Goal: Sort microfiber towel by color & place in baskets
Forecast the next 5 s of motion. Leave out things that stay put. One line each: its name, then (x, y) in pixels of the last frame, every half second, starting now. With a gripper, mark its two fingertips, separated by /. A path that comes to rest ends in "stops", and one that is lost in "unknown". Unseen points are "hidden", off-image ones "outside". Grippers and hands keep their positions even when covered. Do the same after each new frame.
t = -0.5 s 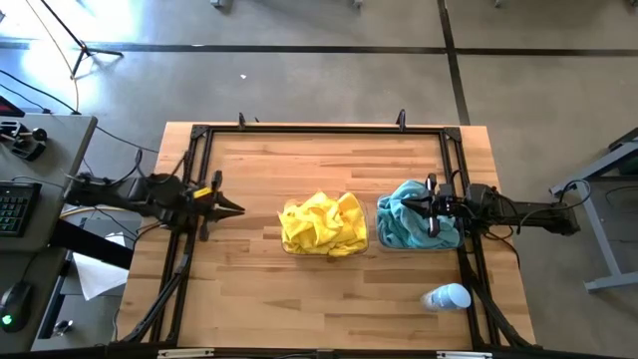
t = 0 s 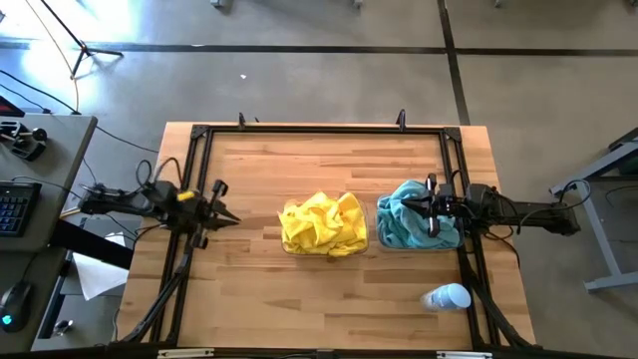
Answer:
robot's left gripper: (240, 222)/(240, 224) (250, 210)/(250, 211) (252, 205)/(252, 206) stops
robot's right gripper: (400, 203)/(400, 203) (400, 202)/(400, 202) (400, 202)/(400, 202) (400, 202)/(400, 202) (400, 203)/(400, 203) (400, 206)/(400, 206) (402, 205)/(402, 205) (405, 211)/(405, 211) stops

